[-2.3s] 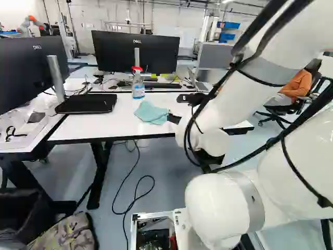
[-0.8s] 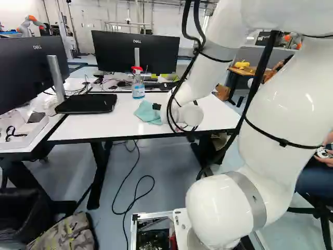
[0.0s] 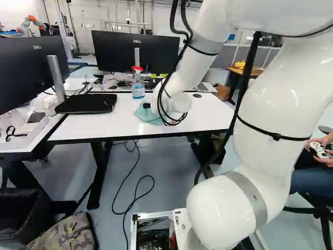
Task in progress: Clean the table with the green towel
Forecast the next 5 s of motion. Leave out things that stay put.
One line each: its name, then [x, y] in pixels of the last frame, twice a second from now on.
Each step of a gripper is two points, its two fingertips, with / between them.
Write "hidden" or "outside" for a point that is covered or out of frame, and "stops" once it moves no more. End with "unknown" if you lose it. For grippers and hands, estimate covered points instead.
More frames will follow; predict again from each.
green towel: [152, 113] [152, 113] [152, 113] [152, 113] [154, 111] [155, 110] [160, 105] [165, 99] [167, 96] stops
robot's right gripper: [147, 106]/[166, 104] [144, 112]/[163, 109] [144, 114]/[163, 111] [144, 113]/[163, 111] [150, 113]/[156, 112] [153, 109]/[156, 109] [158, 101]/[161, 101] [163, 96]/[166, 96] [166, 93]/[169, 93] stops

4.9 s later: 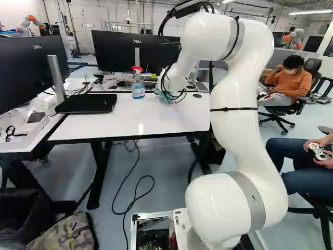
green towel: [166, 94] [166, 96] [166, 98] [165, 98] [167, 98] [168, 97] [169, 97] [174, 97] [173, 99] [168, 101] [167, 99]
robot's right gripper: [164, 92]/[167, 92] [164, 94]/[167, 94] [164, 97]/[167, 97] [164, 99]/[167, 99] [164, 99]/[167, 99] [164, 99]/[167, 99] [168, 97]/[171, 97] [172, 98]/[175, 98] [171, 100]/[174, 100] [166, 101]/[169, 101] [165, 100]/[168, 100]

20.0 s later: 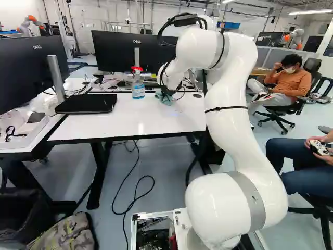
green towel: [164, 97] [161, 97] [159, 97] [160, 97] [161, 99] [163, 101] [169, 99] [173, 98] [177, 98] [178, 99] [177, 101]
robot's right gripper: [164, 98]/[167, 98] [158, 98]/[161, 98] [158, 96]/[161, 96] [159, 97]/[162, 96] [160, 100]/[163, 99] [162, 102]/[165, 102] [167, 98]/[171, 98] [174, 94]/[177, 94] [177, 96]/[180, 96] [177, 99]/[180, 100] [177, 101]/[180, 101]

